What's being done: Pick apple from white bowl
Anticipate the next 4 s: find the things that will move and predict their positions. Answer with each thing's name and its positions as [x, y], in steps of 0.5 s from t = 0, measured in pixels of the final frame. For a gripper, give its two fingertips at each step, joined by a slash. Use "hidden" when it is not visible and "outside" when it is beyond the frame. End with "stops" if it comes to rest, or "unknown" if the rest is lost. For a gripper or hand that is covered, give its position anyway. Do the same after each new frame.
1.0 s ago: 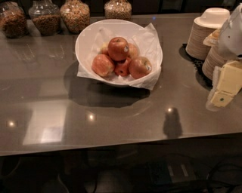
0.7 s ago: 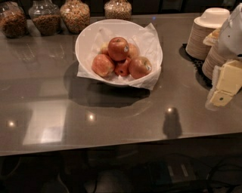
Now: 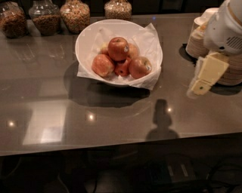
robot gripper: [191, 95]/[184, 50] [169, 79]/[166, 39] [149, 67]/[150, 32] [134, 63]/[136, 33] [126, 61]/[127, 34] [119, 62]/[121, 38] [115, 63]/[115, 41] [113, 60]/[114, 43] [113, 58]/[115, 42]

